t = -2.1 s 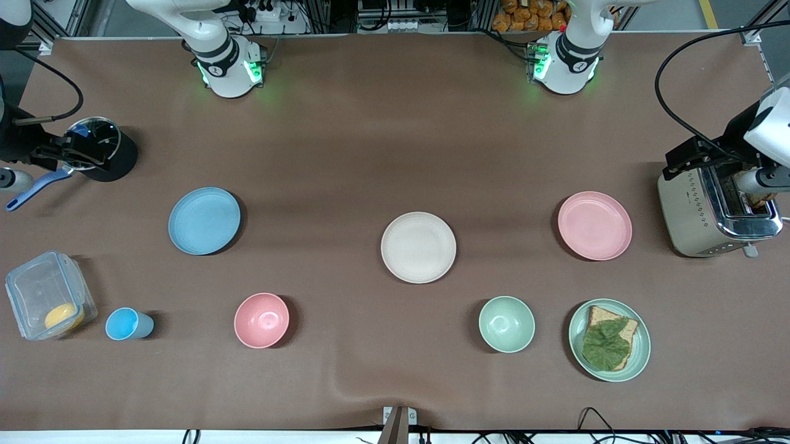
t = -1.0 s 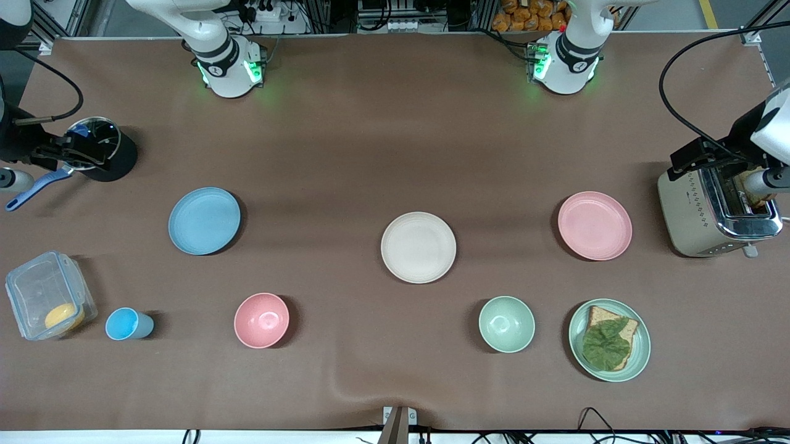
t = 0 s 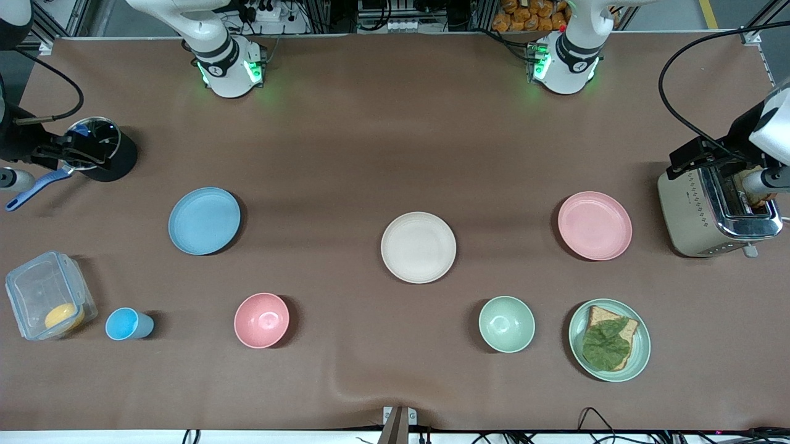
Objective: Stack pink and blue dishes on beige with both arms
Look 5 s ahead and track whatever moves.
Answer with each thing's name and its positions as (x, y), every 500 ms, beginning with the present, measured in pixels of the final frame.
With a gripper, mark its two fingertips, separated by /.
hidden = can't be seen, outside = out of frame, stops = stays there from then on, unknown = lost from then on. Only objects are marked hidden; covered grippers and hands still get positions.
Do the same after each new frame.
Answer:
pink plate: (595, 226) (595, 226) (595, 226) (595, 226) (595, 226) (595, 226) (594, 226) (591, 226) (587, 235) (535, 244) (453, 242)
robot's left gripper: (671, 175)/(720, 174) (674, 176)/(722, 174) (675, 176)/(724, 174) (672, 191)/(717, 188) (652, 225)/(688, 221) (628, 224)/(657, 220) (618, 226)/(638, 222) (621, 225)/(624, 225) (621, 227)/(622, 227) (572, 238)/(574, 238) (486, 239)/(488, 239)
robot's right gripper: (59, 166)/(108, 166) (60, 166)/(108, 165) (60, 166)/(109, 166) (60, 166)/(109, 166) (62, 167)/(110, 167) (87, 186)/(132, 183) (105, 228)/(140, 222) (135, 232)/(159, 222) (161, 235)/(181, 227) (172, 233)/(179, 231) (173, 234)/(174, 234)

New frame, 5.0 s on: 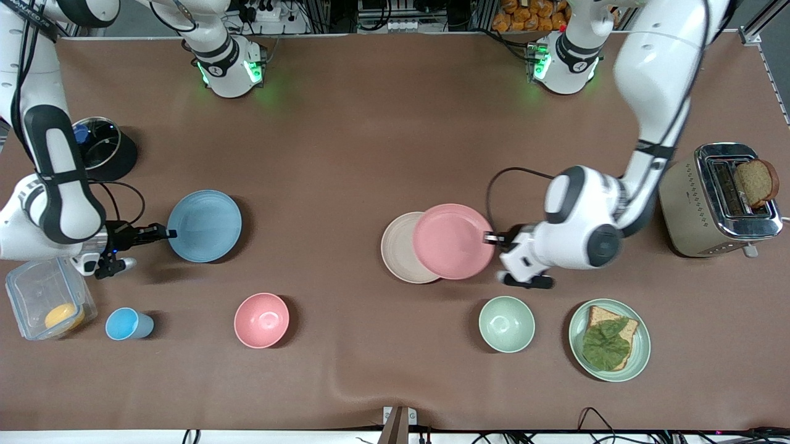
pink plate: (453, 242) (433, 242) (418, 243) (418, 245) (418, 245) (418, 245) hidden hidden hidden hidden hidden
blue plate: (204, 226) (200, 226) (207, 228) (247, 233) (340, 232) (397, 230) (415, 235) (417, 244) stops
robot's left gripper: (487, 239)/(489, 239) (453, 231)/(455, 232) (450, 235)/(462, 237) (495, 256)/(531, 264) (610, 273)/(654, 280) (652, 215)/(700, 220) (646, 191)/(695, 197) (654, 186)/(704, 191) stops
robot's right gripper: (174, 234)/(174, 234) (166, 235)/(167, 235) (167, 235)/(168, 234) (203, 238)/(204, 238) (305, 233)/(306, 233) (367, 228)/(368, 228) (380, 233)/(382, 233) (374, 239)/(396, 239) (301, 248)/(332, 247) (185, 250)/(219, 245) (84, 231)/(129, 226)

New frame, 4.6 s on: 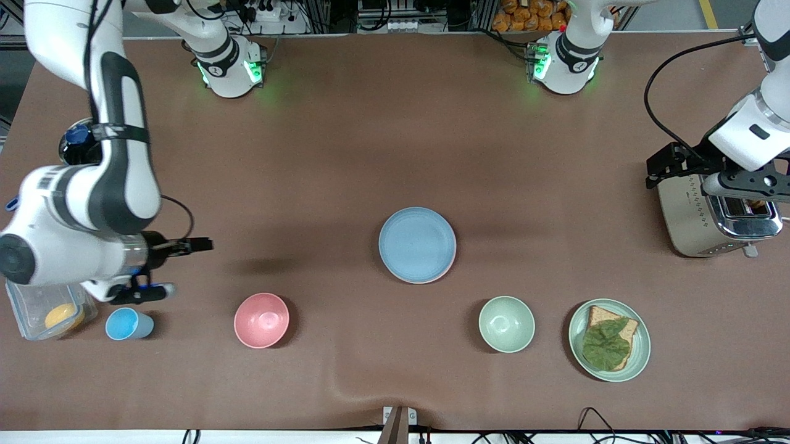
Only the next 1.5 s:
robot's right gripper: (174, 250)/(209, 245) (76, 226)/(122, 220) (57, 174)/(103, 166) (59, 174)/(107, 166)

